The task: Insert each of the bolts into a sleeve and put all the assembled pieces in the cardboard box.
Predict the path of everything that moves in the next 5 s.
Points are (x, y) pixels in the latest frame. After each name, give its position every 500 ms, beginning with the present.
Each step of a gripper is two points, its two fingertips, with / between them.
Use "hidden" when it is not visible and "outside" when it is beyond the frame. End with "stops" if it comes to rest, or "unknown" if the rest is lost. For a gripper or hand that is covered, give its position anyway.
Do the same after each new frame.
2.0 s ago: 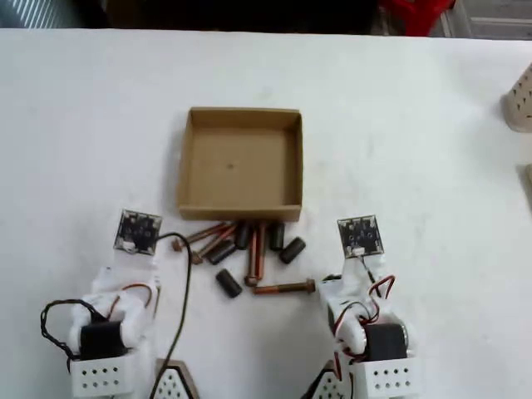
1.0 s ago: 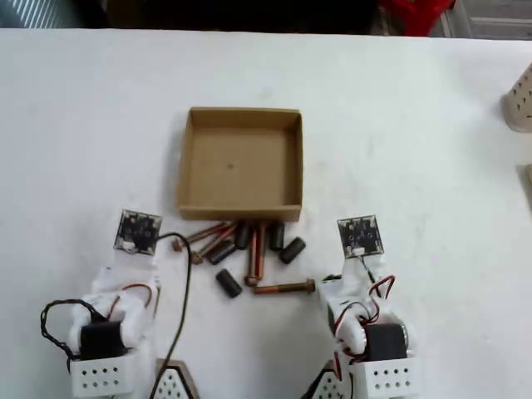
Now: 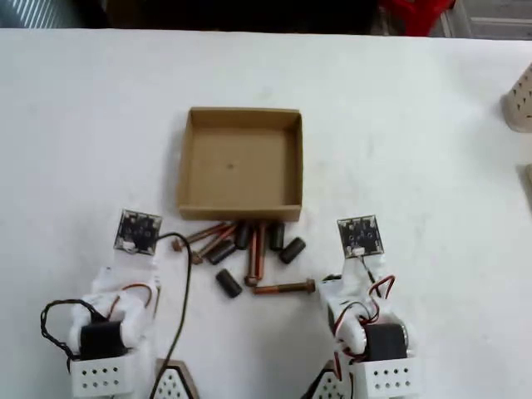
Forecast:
left gripper: (141, 298)/(149, 298) (141, 298)/(149, 298) (141, 298)/(149, 298) (143, 294)/(150, 295) (150, 274)/(158, 276) (157, 261)/(165, 263) (159, 257)/(167, 259) (155, 253)/(163, 254) (151, 248)/(160, 249) stops
right gripper: (338, 288)/(347, 286) (334, 288)/(343, 286) (330, 284)/(339, 282) (341, 265)/(350, 264) (342, 267)/(351, 267) (345, 264)/(356, 265) (338, 256)/(354, 259) (309, 250)/(331, 255) (281, 244)/(308, 251) (281, 245)/(302, 253) (296, 247)/(314, 253)

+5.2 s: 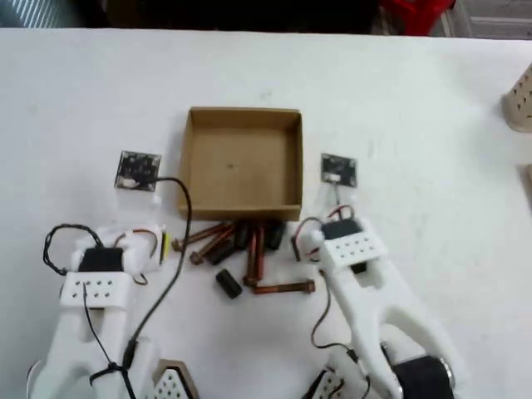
copper-coloured bolt: (284, 288) (284, 288) (284, 288) (284, 288) hidden hidden hidden (283, 285) (284, 284) (290, 275) (296, 268)
left gripper: (151, 248)/(160, 249) (151, 248)/(160, 249) (220, 238)/(232, 249) (248, 268)/(259, 289) (262, 269)/(272, 291) (276, 271)/(285, 293) (287, 272)/(295, 294) (290, 274)/(297, 291) (291, 274)/(299, 287) (298, 262)/(307, 271) (302, 253)/(312, 261)
right gripper: (306, 249)/(323, 252) (349, 252)/(367, 252) (372, 249)/(390, 253) (390, 249)/(407, 254) stops

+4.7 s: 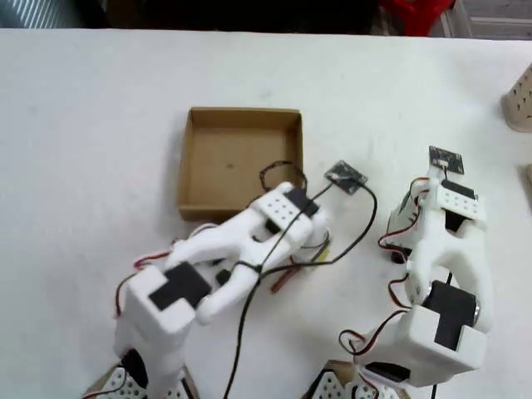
cardboard box: (240, 164) (240, 164) (240, 164) (240, 148) (240, 141) stops
black sleeve: (400, 252) (400, 252) (400, 252) (388, 255) (382, 257) (365, 257) (337, 257) (304, 254) hidden hidden hidden
copper-coloured bolt: (294, 270) (298, 266) (295, 258) (252, 227) (234, 214) (212, 203) (177, 186) (163, 178) stops
left gripper: (302, 254)/(312, 262) (302, 252)/(313, 261) (300, 244)/(310, 252) (253, 212)/(264, 217) (234, 198)/(245, 203) (210, 190)/(222, 193) (171, 177)/(183, 177) (155, 170)/(167, 169) stops
right gripper: (391, 249)/(408, 254) (391, 249)/(408, 254) (391, 249)/(408, 254) (380, 252)/(396, 256) (374, 254)/(391, 257) (357, 255)/(374, 255) (329, 257)/(345, 253) (296, 256)/(312, 249) (278, 246)/(295, 240) (264, 229)/(281, 223) (250, 221)/(266, 214)

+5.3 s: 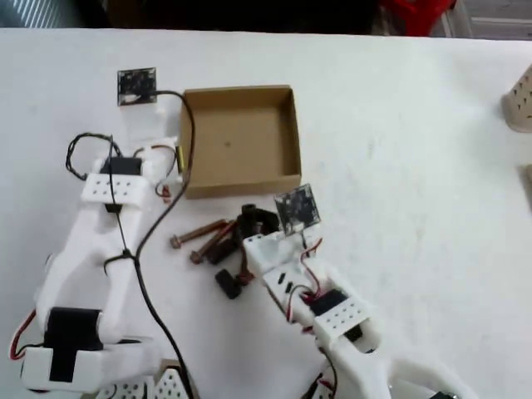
black sleeve: (249, 214) (235, 203) (234, 193) (234, 206) (228, 210) (226, 210) (226, 209) (226, 209) (221, 212) (220, 213) hidden
copper-coloured bolt: (163, 177) (163, 177) (163, 177) (163, 177) hidden (155, 148) (166, 157) (200, 178) (208, 184) (208, 187) (208, 191)
left gripper: (155, 170)/(167, 169) (155, 170)/(167, 169) (155, 170)/(167, 169) (156, 166)/(168, 166) (158, 159)/(170, 159) (148, 141)/(162, 142) (155, 147)/(172, 149) (191, 171)/(207, 174) (198, 177)/(215, 180) (198, 179)/(215, 182) (199, 184)/(216, 186)
right gripper: (242, 215)/(257, 209) (228, 205)/(244, 199) (226, 195)/(243, 189) (225, 209)/(242, 202) (220, 214)/(236, 206) (219, 214)/(235, 206) (219, 214)/(234, 206) (219, 214)/(234, 206) (214, 216)/(230, 208) (213, 217)/(229, 211) (213, 220)/(229, 213)

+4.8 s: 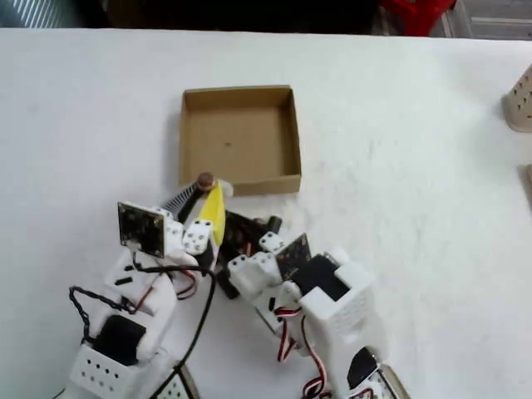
black sleeve: hidden hidden hidden (224, 229) hidden hidden hidden hidden (330, 254) stops
copper-coloured bolt: (208, 190) (209, 192) (211, 194) (191, 191) hidden hidden hidden hidden hidden hidden hidden
left gripper: (199, 183)/(215, 185) (201, 185)/(218, 187) (202, 187)/(220, 189) (181, 183)/(199, 185) (170, 183)/(187, 184) (169, 186)/(185, 188) (169, 190)/(183, 192) stops
right gripper: (213, 219)/(229, 213) (214, 221)/(229, 214) (214, 222)/(230, 216) (216, 229)/(232, 222) (236, 236)/(252, 229) (269, 242)/(285, 236) (301, 247)/(318, 242) (327, 258)/(344, 254) (322, 254)/(338, 250) stops

